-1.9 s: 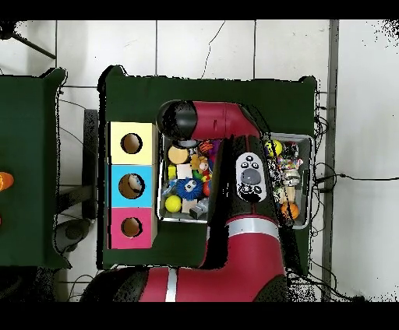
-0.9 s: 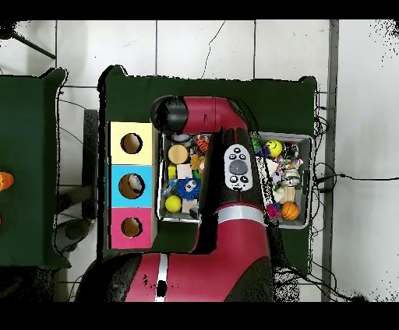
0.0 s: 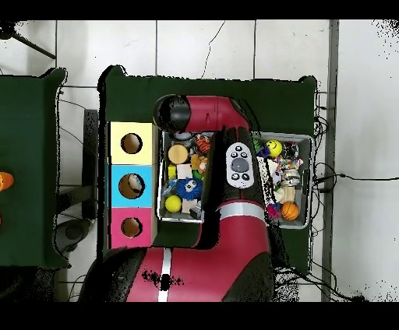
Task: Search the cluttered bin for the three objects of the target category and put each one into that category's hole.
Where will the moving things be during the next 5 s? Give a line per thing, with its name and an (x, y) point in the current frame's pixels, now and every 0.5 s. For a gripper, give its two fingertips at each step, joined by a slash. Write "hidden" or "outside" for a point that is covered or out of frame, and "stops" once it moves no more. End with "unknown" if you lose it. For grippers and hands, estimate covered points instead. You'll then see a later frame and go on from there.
gripper: (183, 123)/(194, 121) (180, 131)/(192, 129) (179, 140)/(191, 138) (179, 146)/(191, 143) (179, 147)/(191, 145) (179, 148)/(190, 146) (178, 150)/(190, 147) (178, 149)/(189, 146) (179, 149)/(190, 146) (180, 145)/(191, 142) (181, 148)/(192, 146)

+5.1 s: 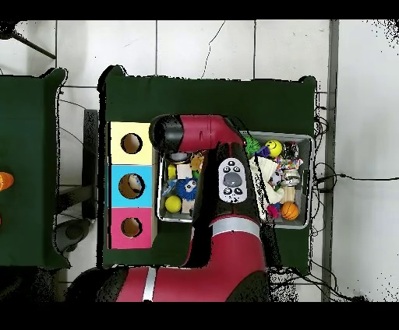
gripper: (181, 148)/(192, 145) (182, 137)/(193, 135) (182, 130)/(194, 128) (182, 133)/(194, 131) (182, 133)/(194, 130) (183, 132)/(194, 130) (183, 134)/(194, 131) (183, 134)/(194, 131) (186, 133)/(192, 132) (189, 133)/(189, 133) (188, 134)/(188, 134)

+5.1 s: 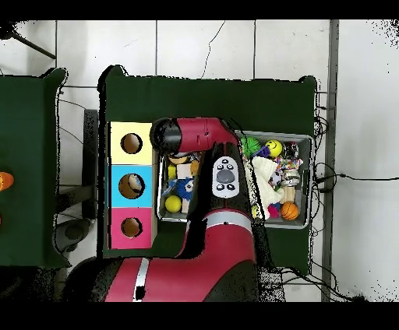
gripper: (187, 136)/(187, 136) (188, 139)/(188, 139) (189, 139)/(191, 139) (184, 141)/(196, 138) (186, 141)/(198, 138) (193, 137)/(204, 135) (193, 139)/(204, 137) (192, 144)/(203, 142) (192, 143)/(203, 141) (194, 140)/(201, 139) (194, 140)/(201, 138)

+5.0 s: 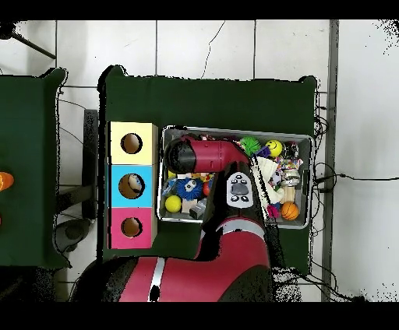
gripper: (194, 140)/(201, 139) (198, 139)/(198, 139) (194, 161)/(194, 161) (193, 175)/(193, 175) (194, 168)/(194, 168) (196, 162)/(196, 162) (200, 164)/(200, 164) (199, 165)/(199, 165) (190, 178)/(190, 178) (179, 184)/(192, 182) (184, 181)/(196, 180)

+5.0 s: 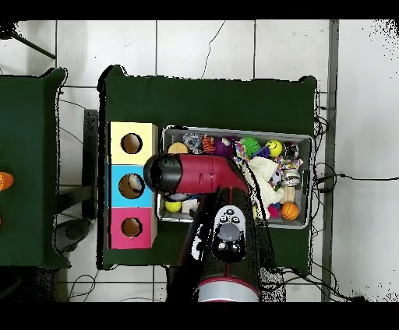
round wooden block: (178, 151) (178, 151) (178, 149) (178, 144) (178, 143) (178, 143) hidden (177, 145) stops
gripper: (184, 181)/(196, 180) (192, 175)/(204, 173) (192, 170)/(204, 168) (192, 161)/(203, 159) (191, 161)/(203, 160) (188, 166)/(200, 165) (189, 157)/(201, 156) (197, 142)/(210, 141) (199, 139)/(212, 139) (189, 140)/(201, 139) (190, 137)/(201, 135)

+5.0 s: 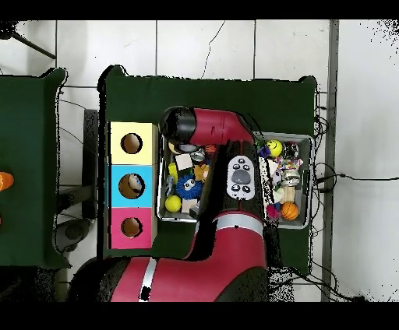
gripper: (190, 136)/(201, 135) (197, 136)/(209, 135) (197, 134)/(208, 133) (195, 136)/(206, 135) (196, 137)/(207, 136) (197, 137)/(208, 136) (197, 137)/(208, 136) (198, 137)/(207, 136) (203, 137)/(203, 137) (202, 140)/(202, 140) (193, 147)/(193, 147)

